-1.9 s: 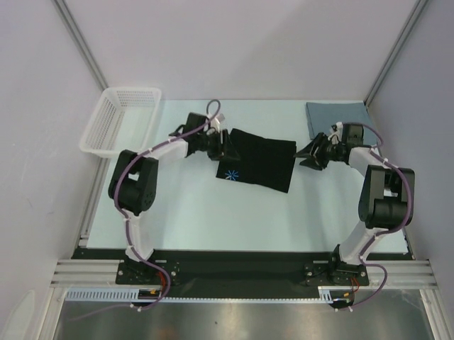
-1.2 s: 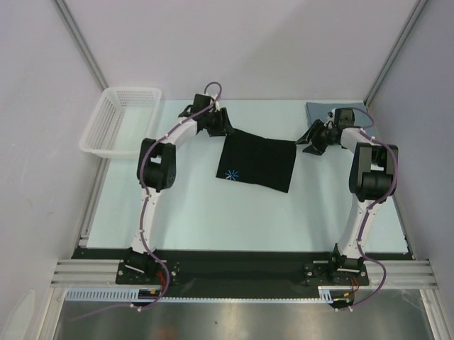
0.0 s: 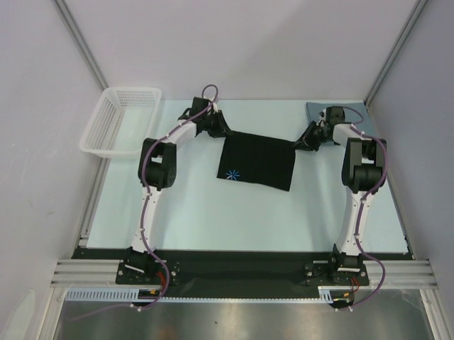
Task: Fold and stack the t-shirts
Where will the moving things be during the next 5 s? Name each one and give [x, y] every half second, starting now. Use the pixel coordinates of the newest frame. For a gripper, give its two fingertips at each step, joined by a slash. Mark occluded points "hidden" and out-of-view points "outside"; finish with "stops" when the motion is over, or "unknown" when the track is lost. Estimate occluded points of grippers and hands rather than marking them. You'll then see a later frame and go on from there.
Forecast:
robot's left gripper: [230, 135]/[232, 134] [212, 128]/[221, 125] [207, 160]/[215, 159] [240, 186]/[249, 185] [264, 208]/[270, 193] [273, 200]/[277, 186] [278, 191]/[281, 181] [277, 186]/[277, 185] [275, 176]/[275, 176] [276, 168]/[276, 168] [277, 166]/[277, 166]
robot's right gripper: [294, 146]/[296, 147] [294, 138]/[306, 147] [289, 151]/[300, 158] [300, 153]/[313, 161] [305, 158]/[321, 166] [311, 157]/[329, 165] [312, 153]/[330, 161] [315, 153]/[319, 157] [296, 155]/[305, 166] [289, 153]/[298, 166] [288, 150]/[294, 165]

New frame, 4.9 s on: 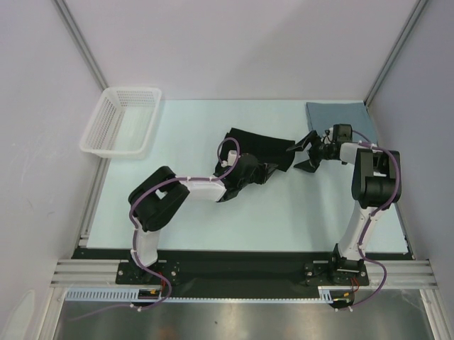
black t-shirt with blue star: [255, 152] [257, 153] [262, 154] [280, 153] [313, 142] [323, 128] [327, 121] [329, 114] [330, 109] [320, 106] [321, 106]
robot's left gripper: [277, 166]/[277, 166] [277, 165]/[277, 165] [273, 178]/[274, 174] [237, 213]/[243, 212] [214, 218]/[220, 219] [213, 218]/[220, 220] [214, 221]/[221, 223] stops
robot's right gripper: [288, 151]/[294, 165] [285, 149]/[291, 163] [288, 151]/[288, 151] [292, 142]/[292, 143] [325, 113]/[325, 113] [337, 97]/[338, 97] [340, 89]/[340, 89] [341, 84]/[342, 83] [343, 78]/[344, 78] [337, 78]/[337, 77] [331, 74]/[332, 74]

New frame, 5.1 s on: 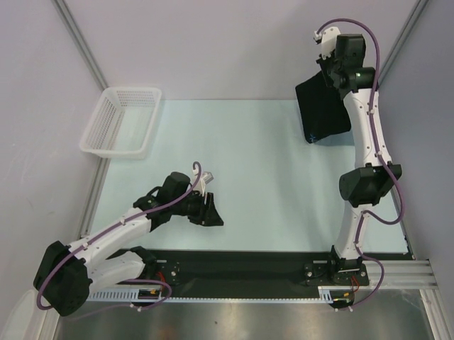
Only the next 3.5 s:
black t-shirt with blue star: [323, 107] [324, 110] [329, 113] [333, 116] [334, 119] [343, 123] stops
robot's left gripper: [216, 221]/[223, 223] [217, 221]/[223, 223] [216, 222]/[223, 224] [216, 224]/[223, 225] [214, 225]/[221, 226] [215, 217]/[223, 218] [208, 219]/[217, 219] [210, 214]/[205, 212]
robot's right gripper: [332, 75]/[333, 75] [336, 79]/[337, 79] [337, 81]/[338, 81] [346, 84]/[347, 84] [346, 91]/[357, 87] [340, 80]/[365, 78] [272, 156]/[285, 167] [281, 202]/[287, 217]

